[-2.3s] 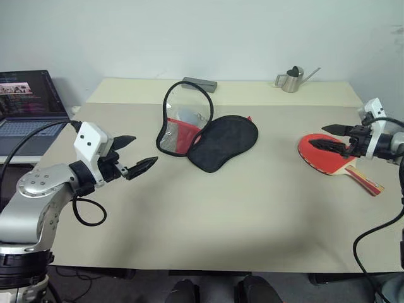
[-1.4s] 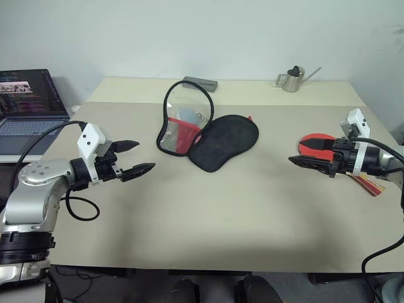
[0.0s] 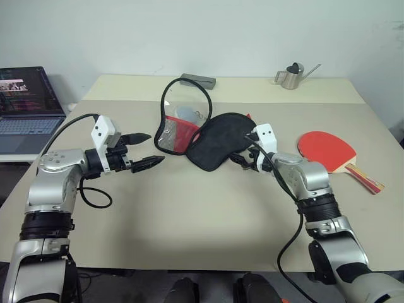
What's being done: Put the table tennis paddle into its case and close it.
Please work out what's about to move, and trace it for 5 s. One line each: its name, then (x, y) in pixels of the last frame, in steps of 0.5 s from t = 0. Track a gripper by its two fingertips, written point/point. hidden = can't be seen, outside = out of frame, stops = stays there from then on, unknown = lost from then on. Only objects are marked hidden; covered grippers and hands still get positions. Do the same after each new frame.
red and black paddle case: (203, 131) (203, 131) (201, 130) (199, 129) (199, 129) (198, 128) (197, 128) (197, 131) (201, 138) (212, 141) (224, 145)
pale blue plush zipper charm: (185, 116) (185, 116) (185, 116) (185, 116) (185, 116) (183, 116) (181, 116) (181, 117) (181, 118) (186, 118) (194, 120)
left gripper: (151, 136)/(165, 157) (153, 135)/(166, 157) (153, 135)/(166, 156) (153, 134)/(166, 155) (154, 134)/(167, 155) (157, 136)/(169, 157) (159, 138)/(170, 160) (168, 151)/(176, 173) (181, 168)/(186, 192) (190, 171)/(192, 196) (192, 162)/(193, 187)
right gripper: (239, 140)/(228, 155) (230, 137)/(218, 152) (225, 142)/(215, 162) (218, 142)/(213, 167) (213, 141)/(211, 165) (211, 147)/(210, 165) (209, 153)/(208, 164) (212, 163)/(211, 168) (220, 170)/(220, 174) (241, 171)/(241, 175) (258, 172)/(258, 176)

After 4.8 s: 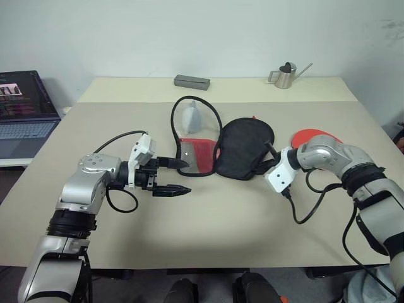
red table tennis paddle: (331, 156) (331, 156) (331, 156) (331, 156) (331, 156) (331, 156) (331, 156) (328, 153) (315, 138) (301, 123) (273, 125)
red and black paddle case: (220, 142) (230, 148) (232, 147) stops
pale blue plush zipper charm: (191, 119) (199, 123) stops
left gripper: (189, 165)/(192, 190) (196, 157)/(196, 184) (197, 151)/(199, 177) (198, 150)/(201, 175) (201, 152)/(203, 177) (205, 151)/(207, 176) (205, 148)/(207, 173) (201, 148)/(204, 172) (197, 147)/(201, 171) (192, 146)/(198, 171) (191, 145)/(196, 170)
right gripper: (252, 170)/(252, 174) (266, 175)/(267, 179) (273, 170)/(274, 173) (270, 155)/(274, 176) (311, 134)/(311, 163) (355, 155)/(339, 170) (358, 164)/(340, 174) (346, 164)/(329, 172) (329, 153)/(317, 158) (312, 141)/(304, 144) (281, 143)/(274, 145)

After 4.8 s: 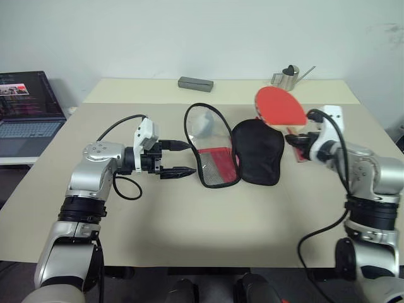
red table tennis paddle: (283, 116) (258, 139) (253, 141) (257, 140) stops
red and black paddle case: (233, 147) (233, 147) (233, 147) (233, 147) (233, 147) (233, 147) (233, 147) (233, 147) (233, 147) (241, 146) (255, 146)
left gripper: (191, 146)/(196, 170) (191, 145)/(196, 169) (189, 146)/(195, 170) (189, 147)/(195, 170) (189, 147)/(195, 171) (188, 147)/(194, 170) (183, 141)/(191, 163) (172, 138)/(184, 156) (173, 139)/(187, 155) (198, 128)/(209, 146) (226, 124)/(238, 143)
right gripper: (291, 134)/(285, 137) (265, 155)/(258, 157) (260, 158)/(253, 160) (263, 159)/(256, 161) (263, 158)/(256, 160) (265, 153)/(254, 156) (266, 129)/(249, 142) (276, 142)/(259, 153) (268, 146)/(251, 162) (283, 153)/(263, 169) (295, 155)/(273, 169)

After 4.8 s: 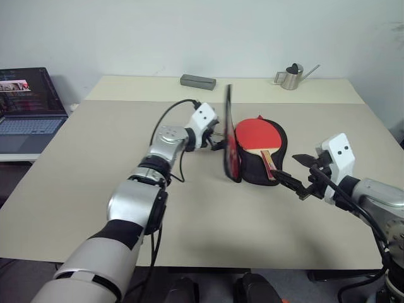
red table tennis paddle: (258, 142) (258, 142) (258, 142) (258, 142) (258, 142) (256, 142) (254, 141) (254, 150) (255, 164) (257, 182) (257, 197)
red and black paddle case: (254, 145) (257, 148) (258, 150) (258, 150) (258, 150) (255, 149) (254, 147) (255, 157) (256, 172) (257, 192) (257, 208)
pale blue plush zipper charm: hidden (202, 124) (202, 124) (202, 124) (202, 124) (200, 124) (199, 124) (203, 127) (209, 135) (214, 146) (218, 155)
left gripper: (218, 123)/(230, 142) (236, 126)/(250, 144) (233, 125)/(245, 144) (216, 123)/(225, 144) (199, 120)/(205, 144) (199, 121)/(203, 145) (197, 137)/(199, 161) (194, 152)/(192, 180) (192, 168)/(187, 199) (193, 185)/(183, 218) (194, 199)/(181, 234)
right gripper: (292, 157)/(270, 171) (300, 152)/(276, 165) (296, 151)/(276, 161) (284, 151)/(273, 159) (271, 152)/(270, 157) (261, 153)/(261, 157) (261, 154)/(261, 158) (263, 164)/(263, 168) (266, 180)/(266, 184) (268, 200)/(268, 205) (269, 216)/(269, 221)

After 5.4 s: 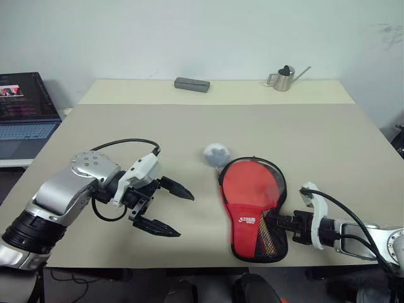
pale blue plush zipper charm: (217, 155) (219, 155) (220, 155) (222, 155) (222, 155) (222, 155) (222, 155) (222, 155) (222, 155) (225, 157) (225, 161)
left gripper: (194, 199)/(181, 235) (196, 197)/(184, 232) (198, 190)/(189, 223) (198, 181)/(193, 212) (183, 158)/(186, 185) (188, 147)/(194, 171) (194, 141)/(201, 164) (211, 143)/(215, 167) (219, 144)/(222, 167) (222, 149)/(224, 161) (221, 153)/(223, 164)
right gripper: (265, 216)/(265, 221) (268, 208)/(267, 217) (276, 189)/(267, 205) (280, 171)/(265, 192) (254, 158)/(243, 181) (246, 171)/(235, 191) (248, 176)/(239, 197) stops

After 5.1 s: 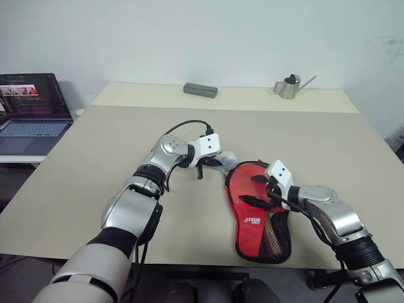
pale blue plush zipper charm: (225, 161) (228, 158) (232, 152) (235, 147) (238, 144) hidden hidden hidden hidden (276, 159) (270, 154)
left gripper: (221, 153)/(223, 165) (228, 150)/(230, 161) (235, 146)/(236, 154) (239, 142)/(241, 150) (243, 140)/(245, 146) (251, 138)/(253, 145) (263, 141)/(264, 148) (272, 144)/(273, 151) (278, 150)/(278, 157) (279, 154)/(279, 163) (278, 146)/(280, 160)
right gripper: (250, 178)/(239, 196) (251, 179)/(239, 197) (250, 182)/(239, 201) (251, 187)/(241, 208) (252, 193)/(242, 214) (250, 197)/(240, 219) (249, 202)/(238, 224) (249, 203)/(238, 226) (249, 204)/(237, 227) (247, 203)/(236, 226) (245, 201)/(234, 224)

